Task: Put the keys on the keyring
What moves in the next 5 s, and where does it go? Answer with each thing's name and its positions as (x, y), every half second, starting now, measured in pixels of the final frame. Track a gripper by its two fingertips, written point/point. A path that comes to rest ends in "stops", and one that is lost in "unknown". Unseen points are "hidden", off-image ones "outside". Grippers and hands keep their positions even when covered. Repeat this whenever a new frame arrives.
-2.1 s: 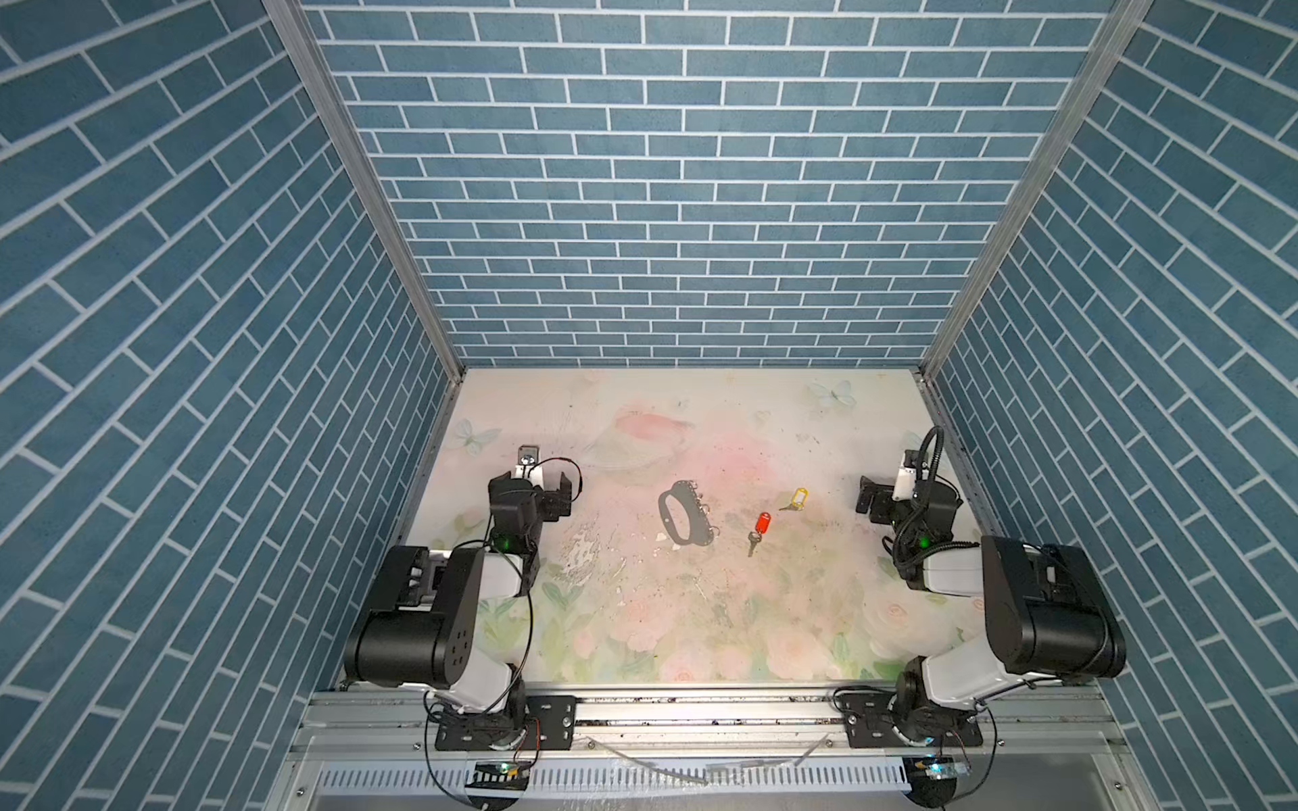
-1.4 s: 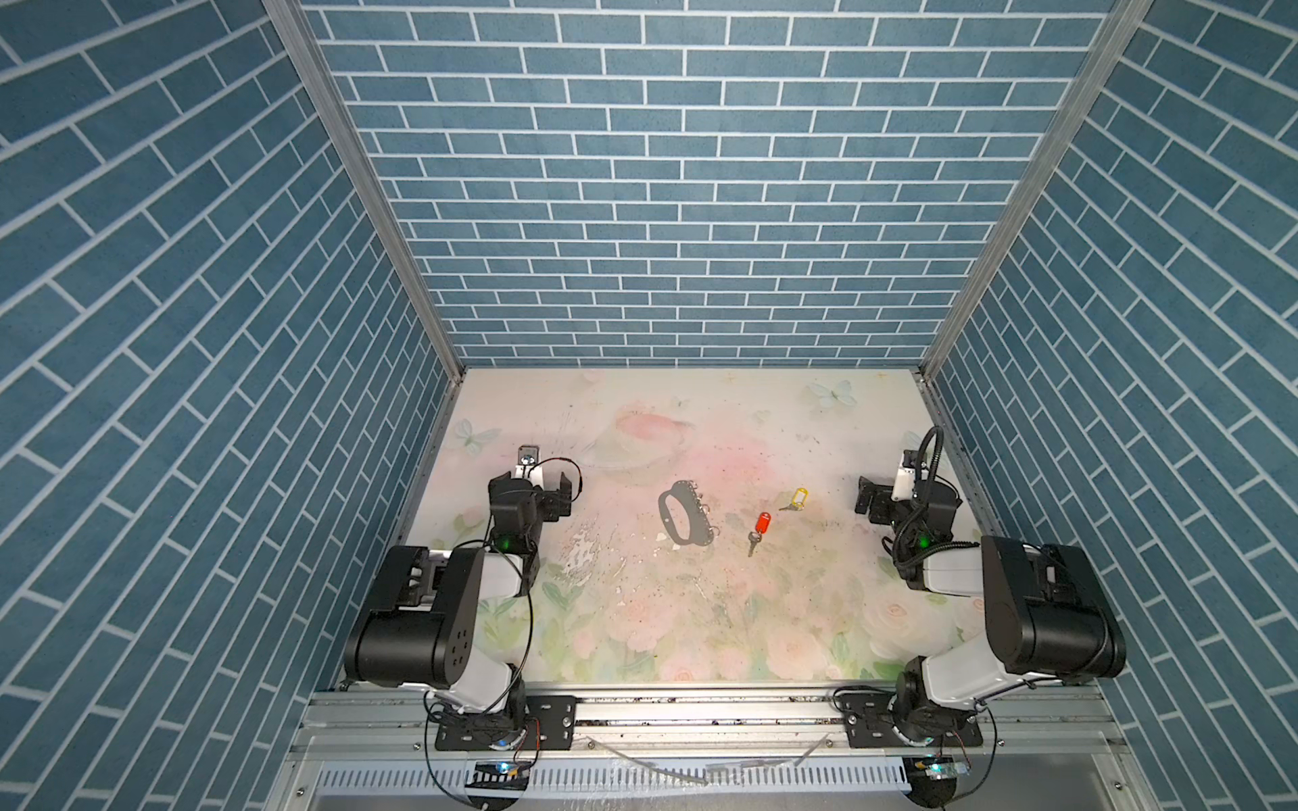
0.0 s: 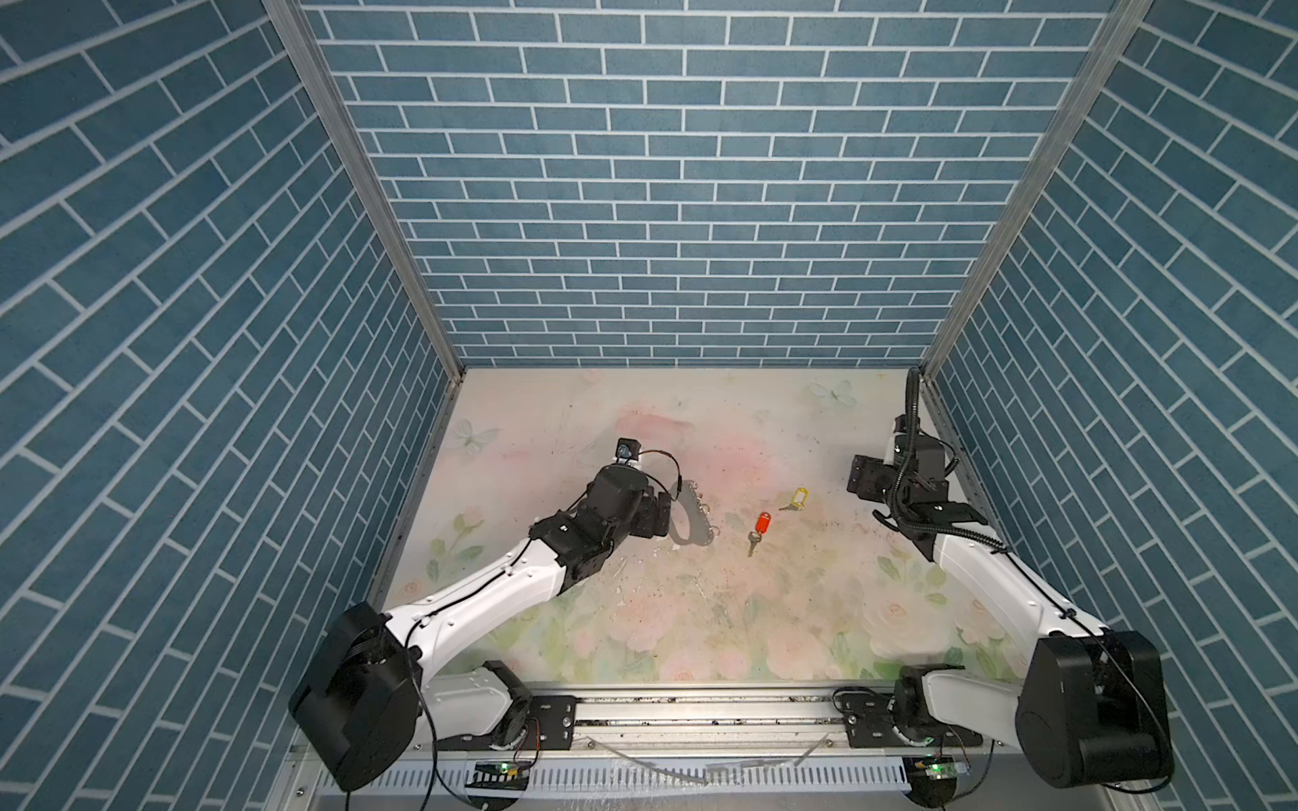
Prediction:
robot's left gripper: (620, 489)/(666, 497) (677, 525)/(707, 534) (705, 530)/(723, 537) (709, 529)/(724, 535) (714, 529)/(723, 533) (709, 527)/(725, 533) (695, 519)/(713, 526) (669, 516)/(688, 521) stops
robot's right gripper: (855, 464)/(896, 472) (852, 467)/(890, 475) (853, 470)/(890, 478) (853, 470)/(891, 478) (853, 471)/(891, 478) (853, 472)/(889, 479) (799, 478)/(817, 479) (736, 520)/(747, 517) (715, 538)/(725, 535) stops

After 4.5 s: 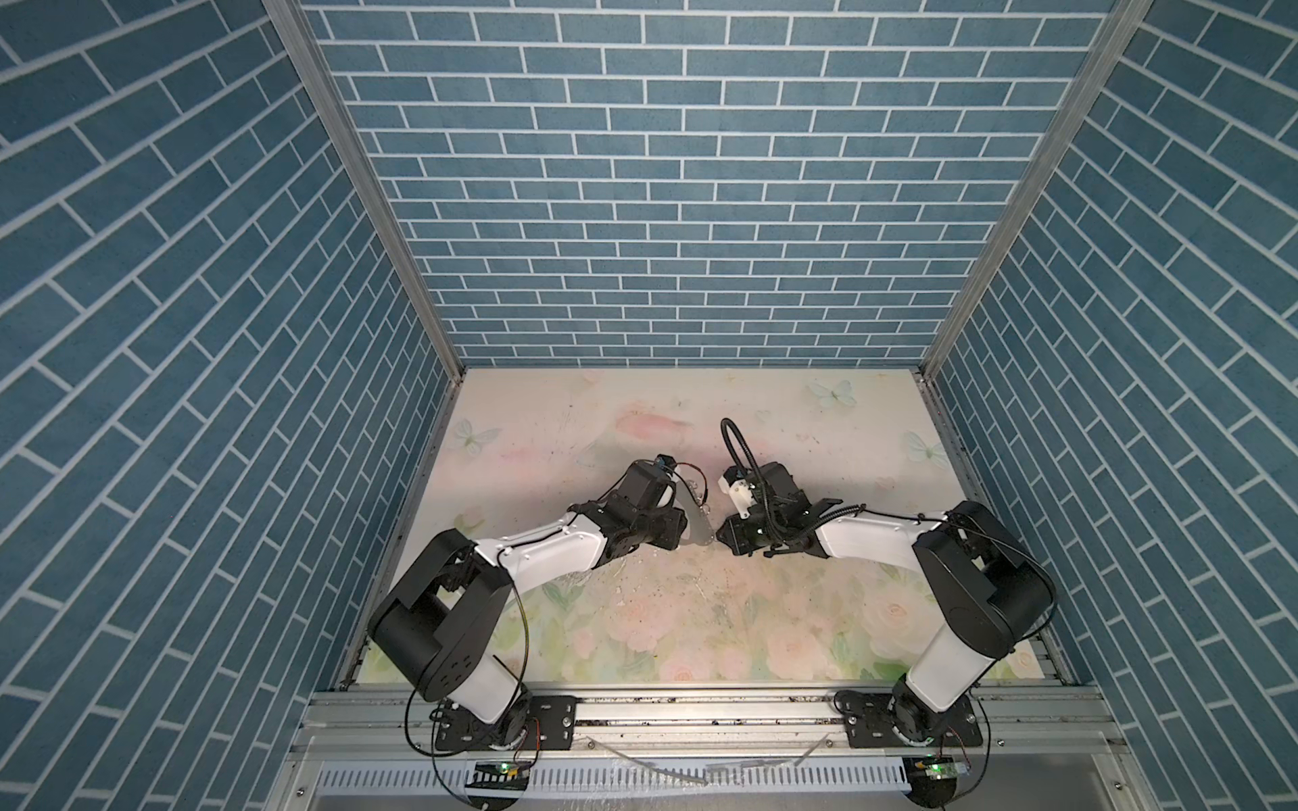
robot's left gripper: (666, 518)/(685, 524) (666, 517)/(685, 523) (665, 518)/(684, 524) (673, 529)/(696, 533) (694, 545)/(722, 544) (702, 540)/(717, 540) (702, 543)/(712, 543) (706, 537)/(714, 537) (708, 538)/(712, 538) (702, 537)/(703, 537) (668, 543)/(670, 544)
robot's right gripper: (717, 537)/(722, 535) (715, 537)/(716, 537) (709, 534)/(712, 533) (727, 521)/(736, 519) (763, 498)/(774, 497) stops

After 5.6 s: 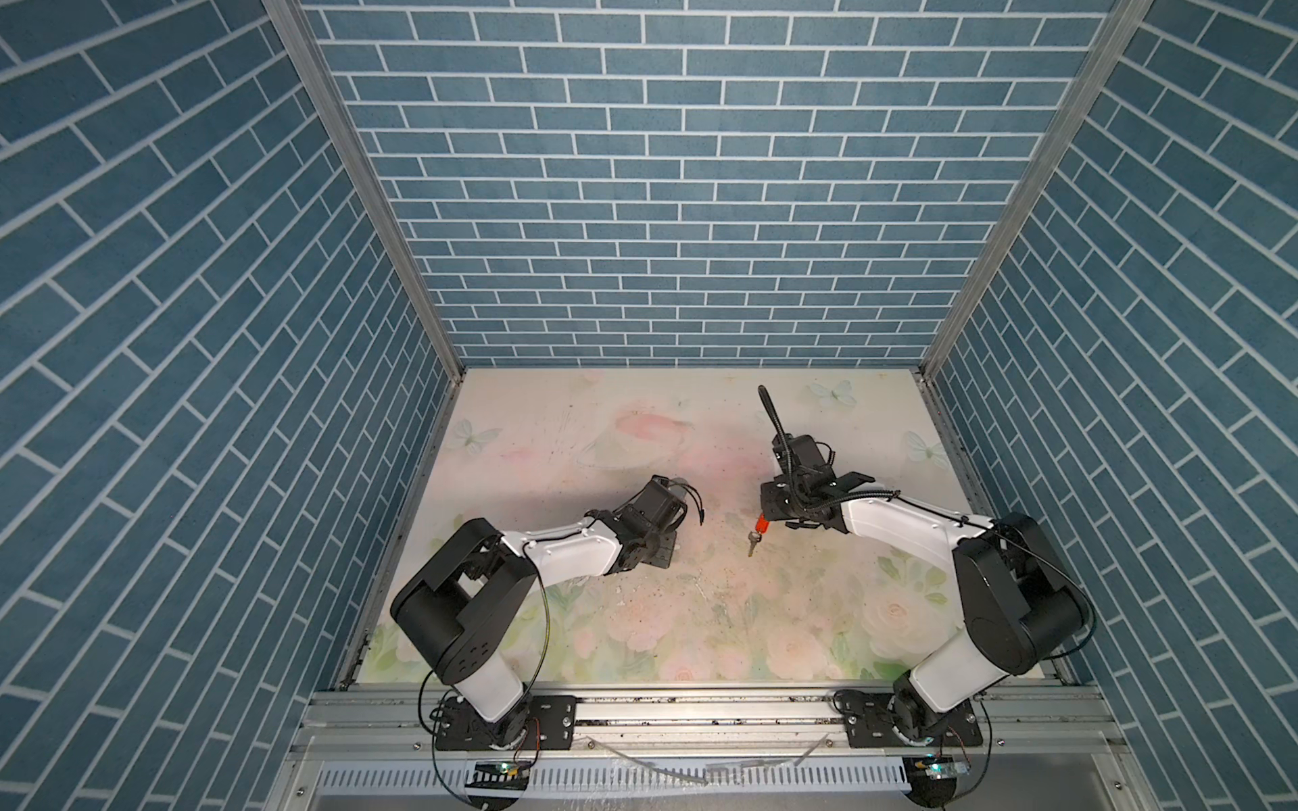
gray metal keyring plate: hidden hidden hidden hidden hidden hidden (649, 513) (650, 522) (666, 519) (680, 505) (694, 492)
robot's left gripper: (650, 540)/(660, 543) (646, 524)/(664, 528) (653, 533)/(666, 536) (658, 528)/(666, 530) (660, 529)/(661, 529) (653, 528)/(653, 528) (643, 506)/(644, 506) (649, 488)/(649, 488) (663, 479)/(663, 479) (680, 470)/(681, 470) (692, 454)/(692, 454)
robot's right gripper: (765, 500)/(776, 499) (765, 500)/(776, 499) (765, 500)/(777, 499) (766, 501)/(777, 500) (766, 501)/(777, 500) (766, 501)/(777, 500) (756, 498)/(766, 497) (733, 484)/(742, 483) (705, 494)/(716, 489) (690, 504)/(701, 493) (688, 484)/(697, 475)

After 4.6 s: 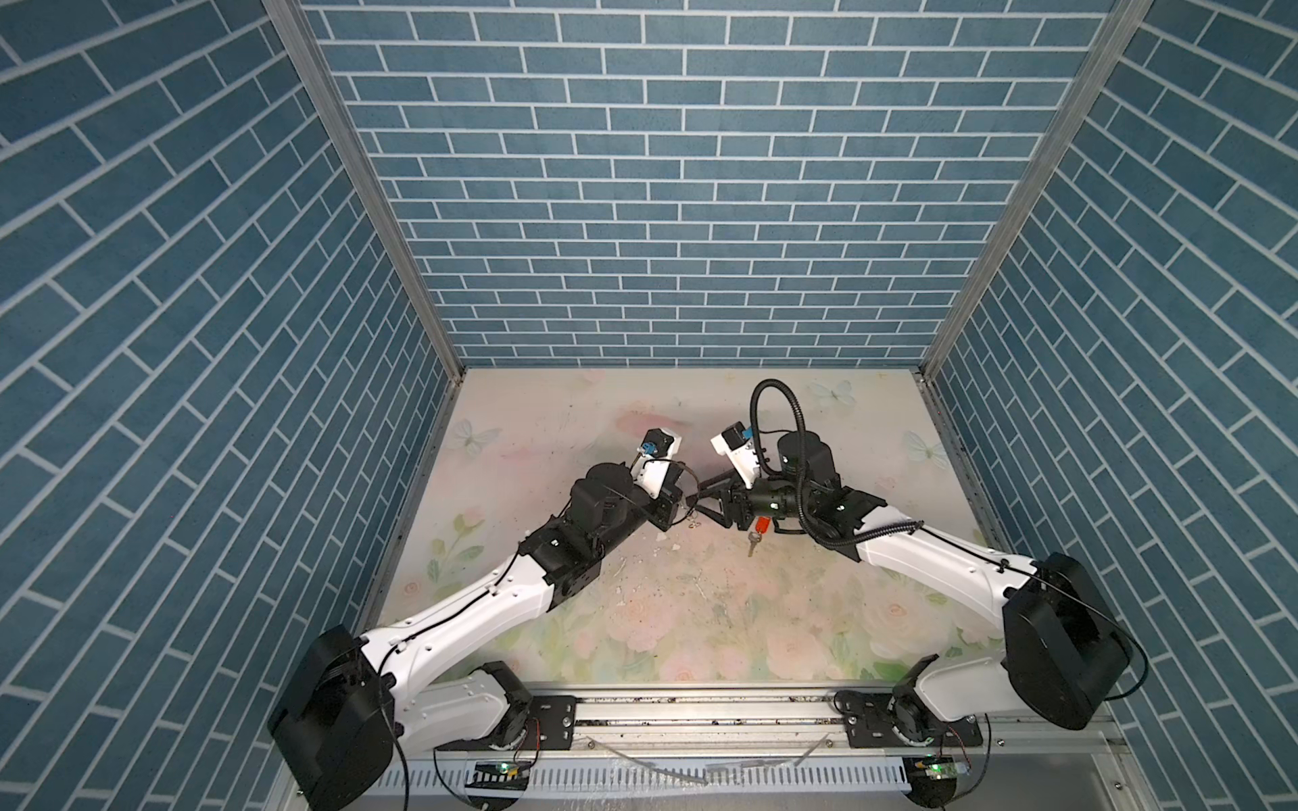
gray metal keyring plate: (684, 501) (697, 489) (707, 469) (715, 460) (721, 461) (727, 455) (733, 454) (743, 472) (746, 490) stops
robot's left gripper: (683, 466)/(683, 466) (695, 450)/(695, 450) (709, 413)/(710, 413) (722, 407)/(722, 407) (729, 415)/(729, 415) (732, 415)/(732, 415) (699, 395)/(715, 412) (680, 430)/(693, 444) (706, 467)/(712, 478) (715, 469)/(718, 477) (719, 470)/(722, 476)
robot's right gripper: (688, 500)/(698, 489) (693, 477)/(701, 468) (727, 431)/(733, 424) (724, 433)/(727, 426) (723, 431)/(726, 424) (726, 425)/(727, 424) (729, 422)/(729, 422) (722, 450)/(722, 450) (723, 472)/(723, 472) stops

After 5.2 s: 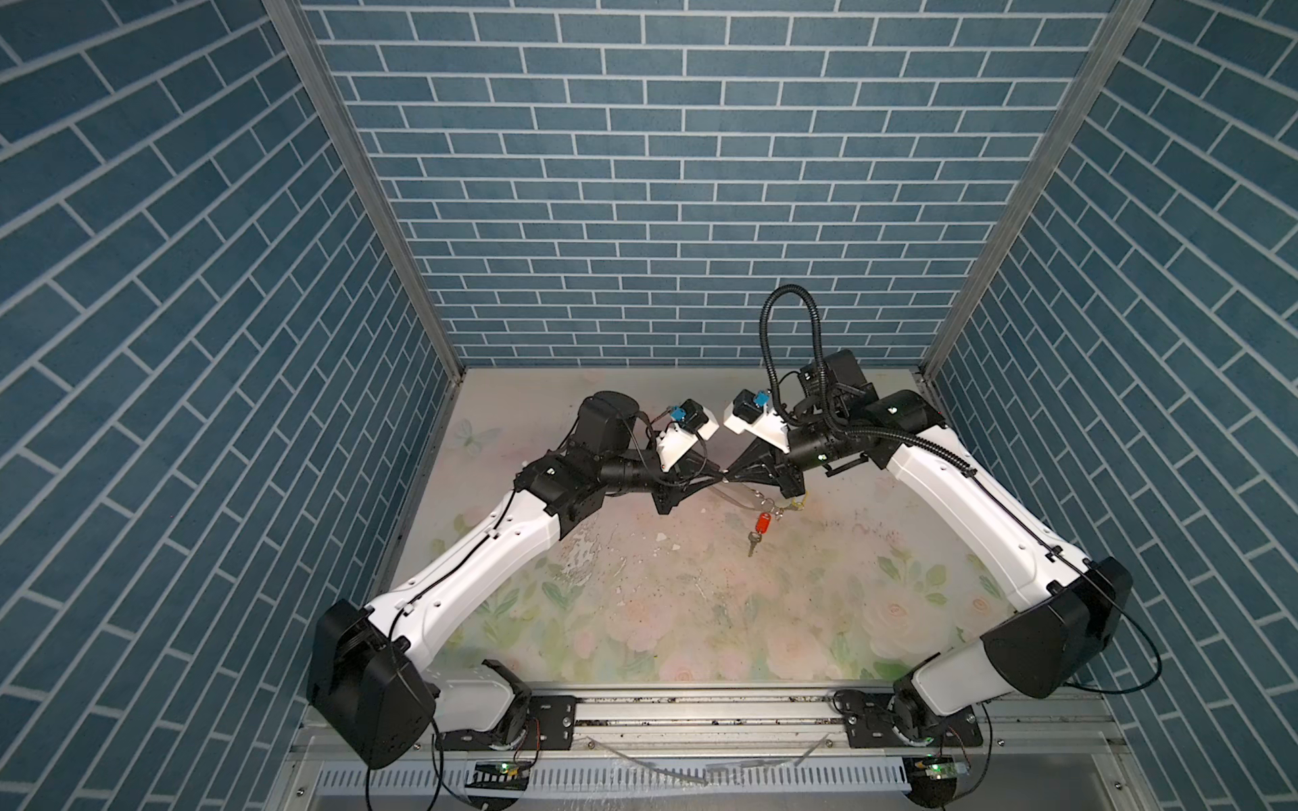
gray metal keyring plate: (748, 495) (747, 495) (748, 494) (747, 491) (745, 489) (744, 487) (742, 486) (733, 487) (703, 495) (702, 485) (717, 482)
robot's left gripper: (720, 470)/(723, 477) (726, 472)/(728, 478) (726, 472)/(728, 477) (725, 465)/(727, 469) (711, 452)/(719, 466) (713, 451)/(720, 466) (720, 454)/(724, 464) (725, 458)/(725, 458) (721, 460)/(721, 460) (707, 451)/(708, 452) (707, 444)/(708, 444)
robot's right gripper: (726, 477)/(726, 477) (723, 477)/(723, 477) (724, 476)/(724, 476) (727, 467)/(727, 467) (729, 463)/(729, 463) (729, 464)/(729, 464) (728, 464)/(728, 464) (729, 461)/(729, 461) (747, 446)/(750, 432) (751, 441)/(758, 432) (768, 436)/(780, 433)

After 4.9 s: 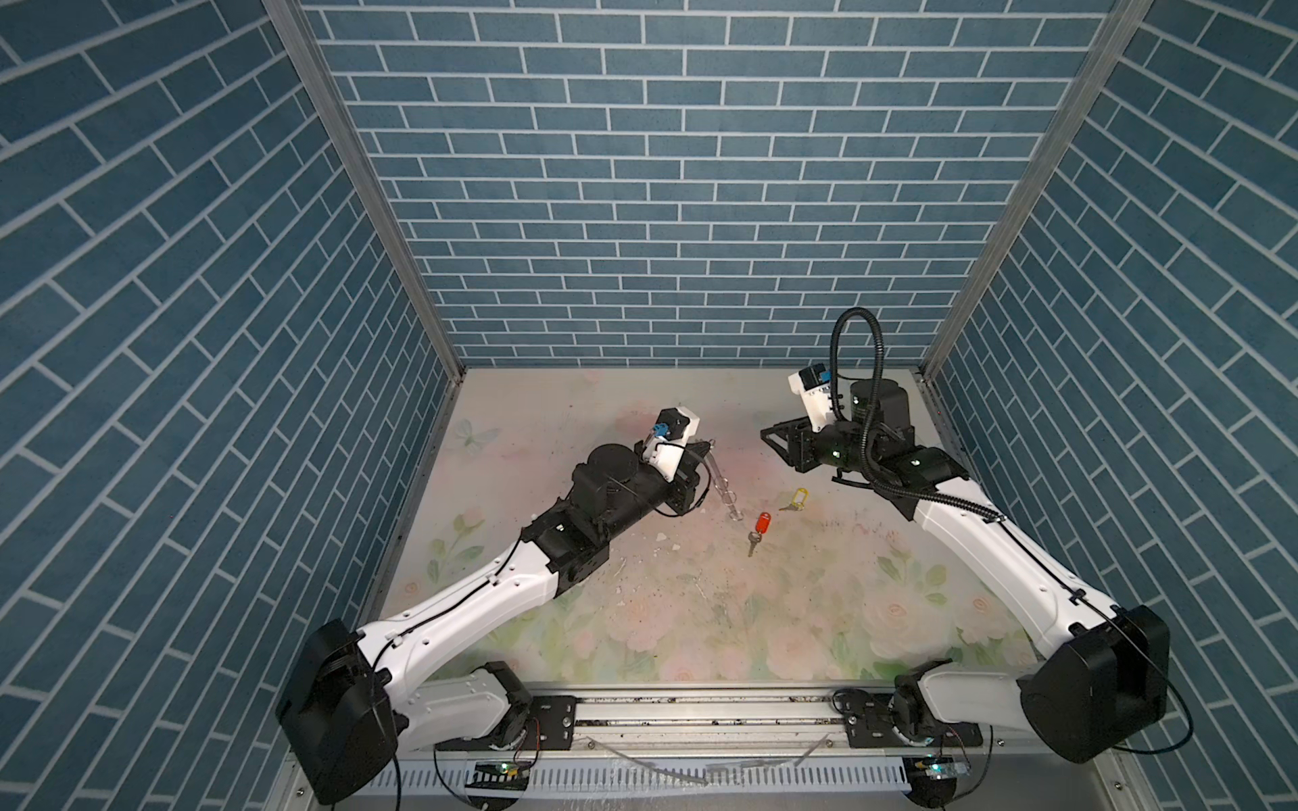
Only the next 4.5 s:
key with yellow tag: (793, 499) (793, 499) (793, 499) (793, 499) (793, 499) (792, 499) (787, 487) (772, 468) (749, 465) (735, 465)
robot's right gripper: (763, 433)/(775, 429) (784, 456)/(799, 456) (798, 498)/(811, 499) (803, 506)/(812, 508) (800, 506)/(805, 507) (799, 504)/(799, 504) (799, 481)/(799, 481) (776, 454)/(776, 454) (754, 449)/(754, 449) (739, 455)/(739, 455)

